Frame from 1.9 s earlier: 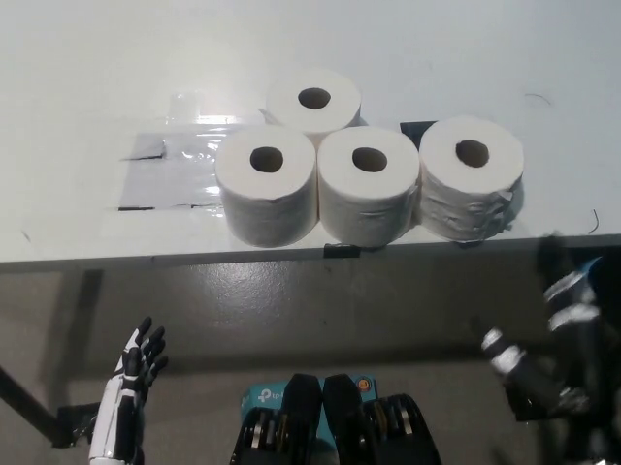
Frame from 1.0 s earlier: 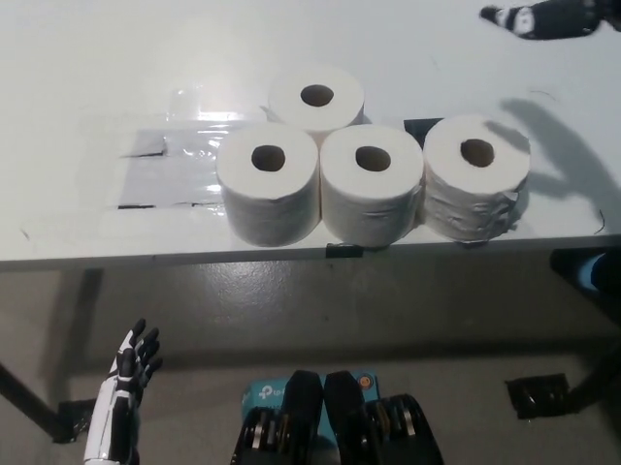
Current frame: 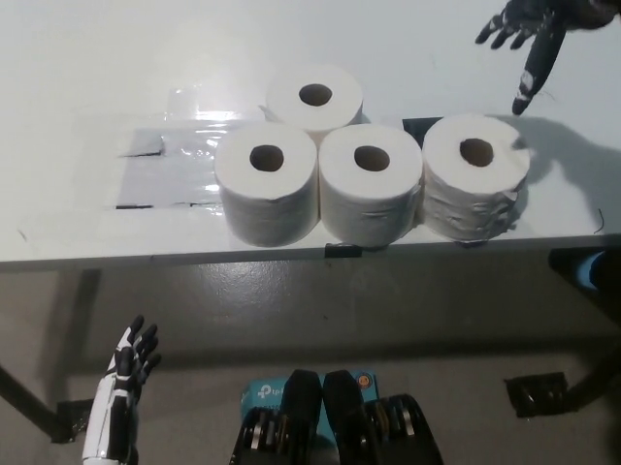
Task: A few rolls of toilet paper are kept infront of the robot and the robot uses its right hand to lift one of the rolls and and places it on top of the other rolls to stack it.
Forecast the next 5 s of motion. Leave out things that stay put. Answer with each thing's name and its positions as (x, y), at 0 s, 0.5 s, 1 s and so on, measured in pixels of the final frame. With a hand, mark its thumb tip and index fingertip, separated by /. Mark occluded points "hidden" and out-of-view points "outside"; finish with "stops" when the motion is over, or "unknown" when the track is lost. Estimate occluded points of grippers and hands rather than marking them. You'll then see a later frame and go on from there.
right robot hand: (517, 110)/(478, 41) (529, 117)/(488, 49) (494, 134)/(450, 69) (482, 143)/(443, 75) (492, 150)/(449, 85) (485, 140)/(449, 70) (478, 139)/(446, 63) (478, 145)/(446, 72) (469, 158)/(432, 93) (466, 163)/(431, 109) (472, 150)/(446, 98)

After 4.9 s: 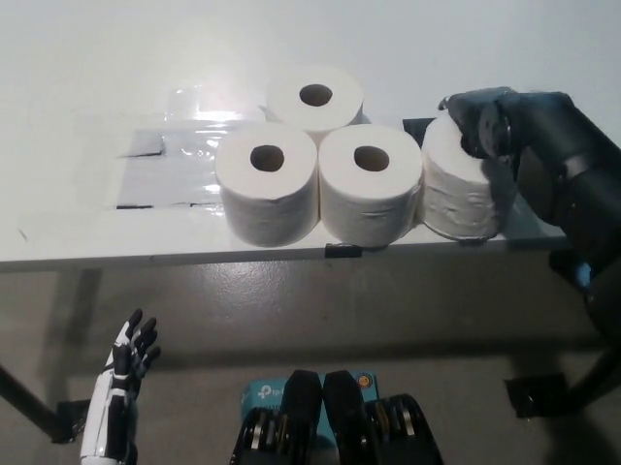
crumpled white toilet paper roll: (472, 175) (487, 158) (497, 149) stops
right robot hand: (469, 155)/(441, 107) (487, 132)/(469, 63) (506, 97)/(503, 35) (515, 75)/(519, 21) (517, 113)/(513, 33) (522, 119)/(507, 47) (519, 122)/(497, 49) (511, 127)/(491, 51) (507, 134)/(495, 59) (506, 116)/(496, 40) (505, 109)/(493, 31)

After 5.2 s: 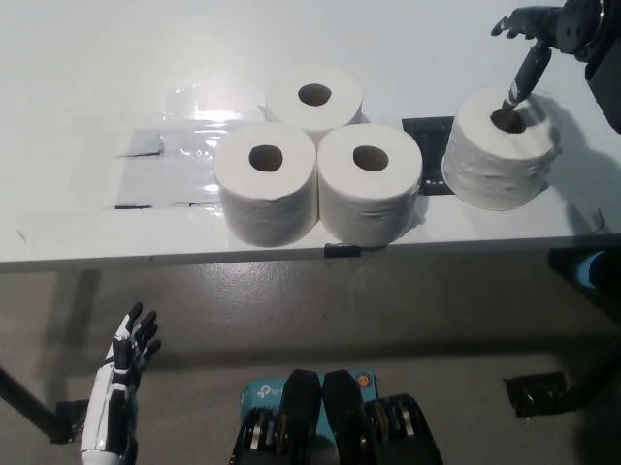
crumpled white toilet paper roll: (501, 149) (501, 149) (501, 149) (499, 149) (490, 148) (489, 147) (490, 146) (484, 152) (481, 161) (475, 183) (472, 190)
left robot hand: (124, 341)/(139, 304) (124, 340)/(139, 304) (123, 339)/(138, 302) (124, 338)/(139, 300) (123, 335)/(138, 296) (122, 330)/(137, 290) (119, 324)/(136, 283) (119, 323)/(137, 281) (119, 322)/(136, 280) (116, 316)/(135, 275) (113, 313)/(134, 271)
right robot hand: (505, 113)/(493, 33) (508, 125)/(495, 50) (512, 131)/(502, 65) (508, 133)/(487, 73) (495, 130)/(477, 73) (491, 127)/(479, 72) (494, 127)/(488, 72) (487, 131)/(492, 89) (485, 141)/(491, 97) (475, 163)/(480, 114) (469, 170)/(477, 121)

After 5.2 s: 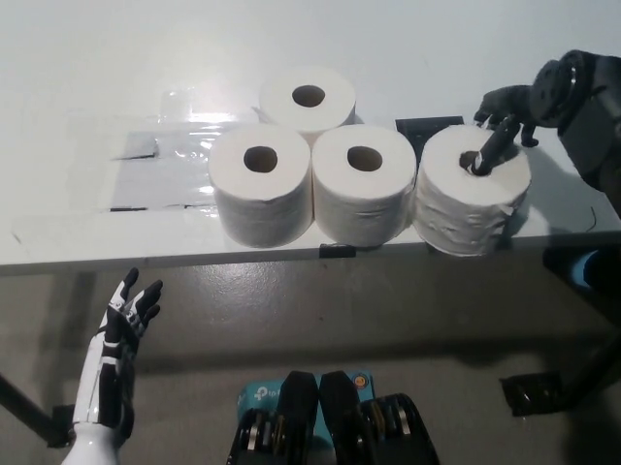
crumpled white toilet paper roll: (472, 190) (476, 168) (494, 142) (518, 107) (492, 39) (432, 16) (372, 58) (354, 83) (324, 83) (330, 78) (334, 79)
left robot hand: (113, 312)/(134, 270) (109, 311)/(131, 272) (102, 324)/(124, 284) (94, 338)/(116, 298) (94, 340)/(115, 301) (94, 342)/(116, 302) (95, 342)/(117, 302) (96, 341)/(119, 302) (98, 340)/(121, 301) (98, 336)/(122, 296) (98, 333)/(122, 294)
right robot hand: (469, 170)/(477, 121) (483, 148)/(498, 105) (511, 136)/(538, 99) (546, 114)/(586, 87) (525, 42)/(565, 30) (466, 11)/(498, 0) (401, 46)/(417, 2) (375, 72)/(381, 5) (337, 68)/(343, 3) (336, 61)/(341, 1) (337, 61)/(343, 6)

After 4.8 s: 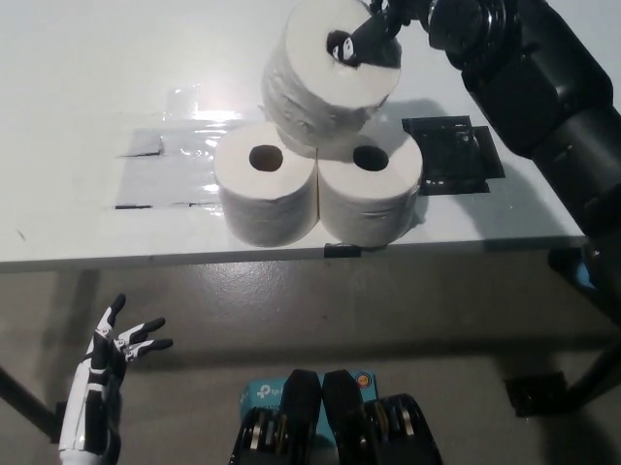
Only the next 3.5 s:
crumpled white toilet paper roll: (331, 70) (339, 94) (332, 102) stops
left robot hand: (98, 335)/(122, 296) (99, 330)/(122, 292) (100, 328)/(124, 289) (103, 326)/(128, 288) (109, 321)/(133, 283) (120, 313)/(142, 277) (141, 356)/(162, 322) (149, 384)/(169, 353)
right robot hand: (335, 52)/(346, 0) (340, 75)/(338, 15) (332, 76)/(323, 7) (310, 39)/(307, 1) outside (480, 171)/(506, 38) (479, 370)/(549, 256) (447, 433)/(517, 354)

